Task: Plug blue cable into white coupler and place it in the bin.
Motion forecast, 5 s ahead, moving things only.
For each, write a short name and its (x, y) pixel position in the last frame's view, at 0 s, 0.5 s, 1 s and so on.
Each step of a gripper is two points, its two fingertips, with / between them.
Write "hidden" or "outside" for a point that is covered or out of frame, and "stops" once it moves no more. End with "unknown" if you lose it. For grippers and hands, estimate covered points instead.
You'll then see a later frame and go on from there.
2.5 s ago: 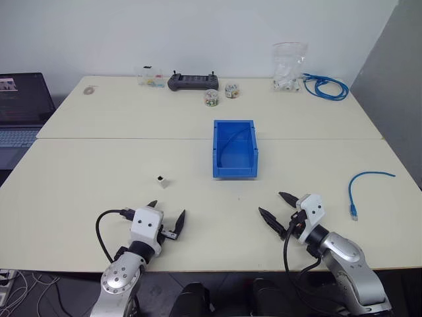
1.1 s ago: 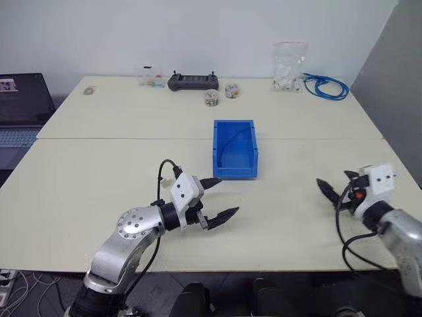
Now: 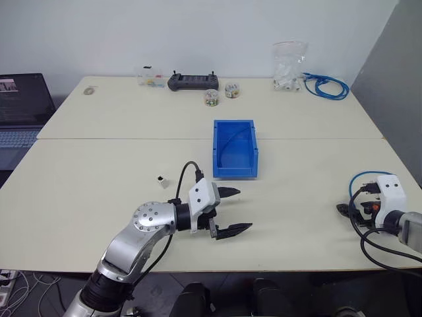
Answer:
short blue network cable: (359, 181) (348, 179) (307, 172) (270, 167) (266, 168) (266, 168) (266, 168) (266, 168) (280, 181) (266, 211) (259, 218)
left gripper: (241, 192)/(253, 224) (239, 193)/(251, 225) (228, 198)/(238, 231) (213, 201)/(222, 233) (209, 199)/(219, 230) (208, 199)/(218, 230) (209, 197)/(219, 228) (210, 196)/(221, 227) (208, 200)/(218, 231) (186, 206)/(193, 237) (186, 210)/(193, 242)
right gripper: (336, 206)/(360, 203) (334, 205)/(341, 204) (297, 197)/(302, 196) (262, 192)/(269, 185) (268, 195)/(280, 178) (270, 203)/(263, 179) (272, 197)/(254, 178) (267, 195)/(256, 190) (263, 201)/(259, 199) (230, 217)/(229, 214) (218, 220)/(216, 205)

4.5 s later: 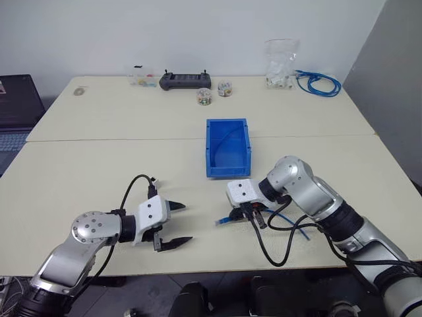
short blue network cable: (266, 211) (259, 218) (259, 218) (260, 218) (260, 218) (262, 217) (292, 172) (308, 143) (310, 141) (316, 132) (318, 131)
left gripper: (186, 206)/(193, 237) (186, 210)/(193, 242) (192, 204)/(200, 233) (198, 204)/(205, 227) (205, 208)/(208, 221) (211, 211)/(212, 216) (230, 190)/(231, 193) (237, 180)/(239, 184) (238, 181)/(239, 185) (239, 182)/(241, 187) (243, 179)/(243, 188)
right gripper: (230, 217)/(229, 214) (218, 220)/(216, 205) (235, 225)/(238, 200) (241, 232)/(244, 205) (243, 230)/(247, 202) (247, 234)/(251, 205) (247, 228)/(255, 199) (238, 197)/(248, 183) (234, 186)/(240, 174) (235, 177)/(238, 174) (235, 179)/(237, 176)

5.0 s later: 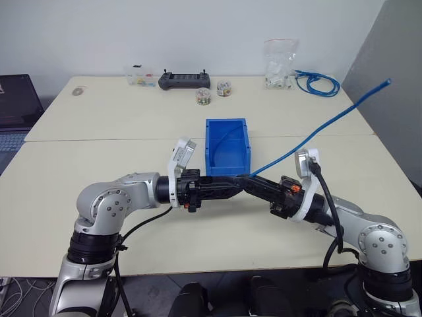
short blue network cable: (318, 131) (319, 134) (315, 137) (309, 138) (308, 139) (308, 139) (298, 152) (259, 173) (220, 193) (207, 202) (198, 209)
white coupler: hidden (155, 182) (155, 182) (155, 182) (155, 182) (154, 181) (173, 193) (192, 205) (203, 213) (203, 215) (202, 217)
left gripper: (243, 179)/(243, 188) (220, 190)/(230, 209) (156, 194)/(177, 210) (139, 183)/(158, 199) (146, 177)/(162, 193) (148, 177)/(161, 185) (167, 190)/(179, 199) (189, 200)/(198, 212) (201, 207)/(207, 221) (201, 210)/(207, 222) (201, 211)/(207, 223)
right gripper: (235, 179)/(237, 176) (241, 178)/(243, 174) (245, 175)/(247, 173) (243, 176)/(245, 173) (242, 176)/(244, 173) (242, 176)/(244, 174) (241, 189)/(243, 186) (223, 196)/(225, 192) (204, 201)/(206, 197) (200, 205)/(202, 201) (197, 209)/(198, 204)

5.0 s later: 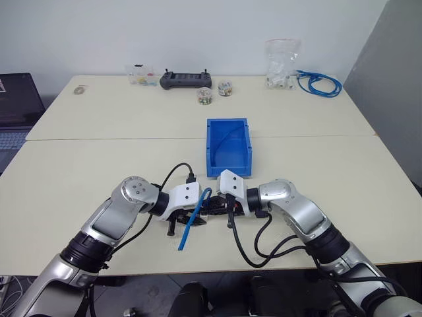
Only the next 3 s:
short blue network cable: (198, 209) (199, 213) (202, 202) (240, 151) (249, 110) (246, 137) (254, 170)
white coupler: (202, 217) (202, 219) (206, 217) (223, 178) (222, 146) (218, 152) (219, 155)
left gripper: (201, 211)/(207, 223) (201, 213)/(207, 224) (203, 217)/(205, 231) (181, 188)/(188, 213) (188, 166)/(198, 194) (185, 160)/(197, 186) (168, 148)/(186, 169)
right gripper: (197, 209)/(198, 204) (194, 211)/(196, 207) (201, 209)/(202, 204) (222, 167)/(224, 162) (230, 129)/(237, 121) (248, 133)/(262, 116) (274, 139)/(288, 121)

